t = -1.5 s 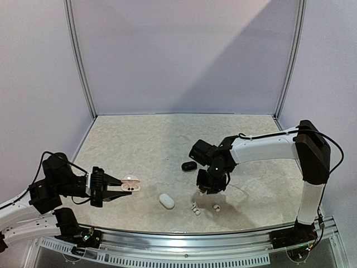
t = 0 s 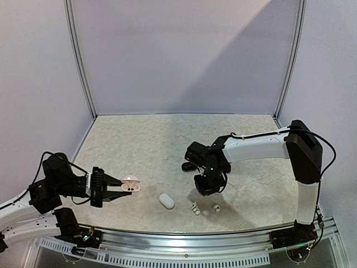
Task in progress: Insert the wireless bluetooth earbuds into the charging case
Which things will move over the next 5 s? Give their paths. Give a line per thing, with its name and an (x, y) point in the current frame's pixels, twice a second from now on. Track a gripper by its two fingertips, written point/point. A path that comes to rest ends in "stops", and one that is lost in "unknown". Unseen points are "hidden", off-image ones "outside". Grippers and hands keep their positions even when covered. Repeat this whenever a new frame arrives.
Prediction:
pink stemmed earbud: (205, 213) (206, 216) (207, 220) (207, 222) (207, 221) stops
robot's right gripper: (204, 194)/(207, 193) (209, 199)/(209, 197) (208, 210)/(206, 208) (211, 220)/(208, 218) (212, 219)/(208, 216) (214, 215)/(205, 209) (197, 189)/(194, 174) (204, 190)/(213, 189) (204, 211)/(213, 212) (206, 212)/(214, 213) (206, 214)/(212, 214)

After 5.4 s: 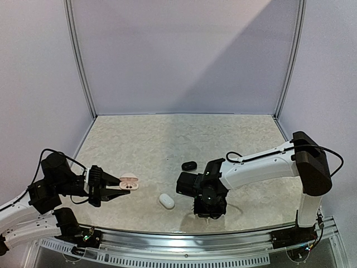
pink charging case: (129, 181) (128, 178) (120, 149) (116, 120) (114, 118) (114, 118) (115, 118) (116, 118) (116, 118) (112, 123) (109, 136)
pink stemmed earbud: (208, 219) (208, 219) hidden hidden hidden hidden hidden hidden hidden hidden (113, 134)
robot's left gripper: (130, 184)/(130, 190) (130, 184)/(130, 190) (120, 149)/(122, 155) (118, 124)/(122, 128) (117, 121)/(120, 125) (117, 121)/(120, 125) (118, 121)/(121, 126) (118, 122)/(122, 126) (118, 122)/(121, 126) (117, 127)/(120, 130) (111, 139)/(114, 142)
robot's right gripper: (206, 215)/(211, 215) (206, 213)/(210, 213) (163, 131)/(168, 132) (117, 95)/(122, 94) (112, 104)/(117, 102) (117, 107)/(122, 105) (117, 107)/(122, 105) (118, 113)/(122, 112) (116, 117)/(133, 112) (119, 101)/(142, 95) (180, 141)/(194, 142)

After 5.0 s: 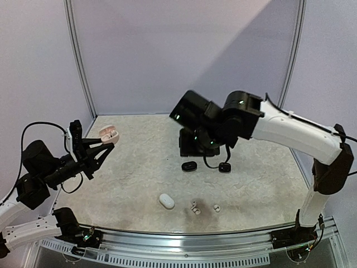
pink charging case: (109, 135) (113, 147) (116, 150) stops
pink stemmed earbud: (113, 133) (117, 146) (120, 148) stops
robot's left gripper: (110, 140)/(113, 144) (113, 152)/(115, 156) (116, 155)/(118, 158) stops
robot's right gripper: (181, 149)/(195, 149) (195, 200)/(202, 200) (195, 201)/(199, 201) (195, 200)/(198, 200) (194, 201)/(196, 201) (193, 201)/(195, 201) (195, 199)/(198, 199) (193, 199)/(196, 199) stops

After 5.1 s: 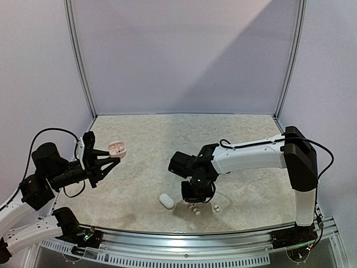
pink charging case: (117, 150) (117, 150) (117, 150) (118, 151) (118, 151) (118, 152) (117, 153) (114, 157) stops
pink stemmed earbud: (192, 205) (193, 207) (193, 207) (193, 208) (191, 205) (172, 186) (136, 148) hidden hidden hidden hidden
robot's left gripper: (117, 155)/(119, 159) (117, 155)/(119, 159) (118, 156)/(120, 160) (118, 156)/(120, 160) (118, 156)/(120, 160) (118, 157)/(120, 161) (118, 157)/(119, 162) (116, 160)/(116, 167) stops
robot's right gripper: (192, 201)/(195, 201) (192, 202)/(196, 202) (192, 202)/(198, 201) (191, 206)/(198, 206) (191, 206)/(195, 206) (176, 182)/(180, 181) (118, 139)/(122, 133) (100, 147)/(102, 141) (106, 151)/(107, 145) (107, 158)/(109, 152) (108, 160)/(110, 152)

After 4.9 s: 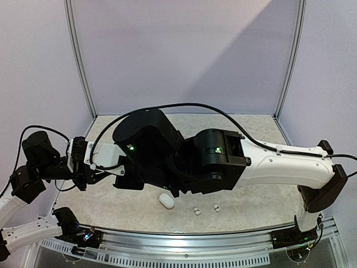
pink charging case: (115, 157) (115, 157) (117, 159) (119, 164) (118, 168) (117, 165) (116, 166) (116, 167) (162, 158) (185, 174) (201, 187)
robot's left gripper: (117, 162)/(117, 168) (117, 161)/(117, 167) (119, 162)/(119, 168) (119, 167)/(119, 174) (119, 167)/(119, 173) (118, 165)/(118, 171) (118, 168)/(118, 174) (119, 169)/(118, 174) (115, 143)/(123, 166) (112, 150)/(124, 164) (111, 152)/(124, 165)
robot's right gripper: (109, 159)/(110, 153) (109, 165)/(111, 151) (104, 136)/(113, 120) (121, 143)/(126, 139) (115, 161)/(118, 157) (120, 176)/(133, 155) (122, 172)/(127, 158) (119, 174)/(121, 166) (166, 163)/(171, 160) (199, 185)/(203, 186) (195, 186)/(210, 187)

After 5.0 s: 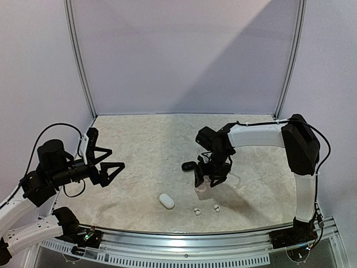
white oval charging case: (167, 201) (167, 201) (167, 201) (167, 201) hidden hidden (126, 178) (117, 180) (118, 182) (118, 183) (120, 186)
robot's left gripper: (111, 152)/(124, 165) (112, 154)/(124, 167) (112, 155)/(124, 167) (112, 155)/(124, 167) (114, 155)/(124, 168) (105, 169)/(107, 194) (106, 171)/(108, 191) (111, 167)/(111, 185) (115, 178)/(114, 185) (115, 179)/(114, 186) (116, 181)/(114, 189)
robot's right gripper: (196, 186)/(211, 186) (174, 173)/(195, 162) (157, 201)/(175, 187) (163, 207)/(174, 196) (166, 206)/(172, 200) (138, 173)/(145, 166) (127, 187)/(133, 178) (119, 191)/(125, 182) (119, 192)/(124, 183) (118, 195)/(127, 180) (125, 180)/(136, 156)

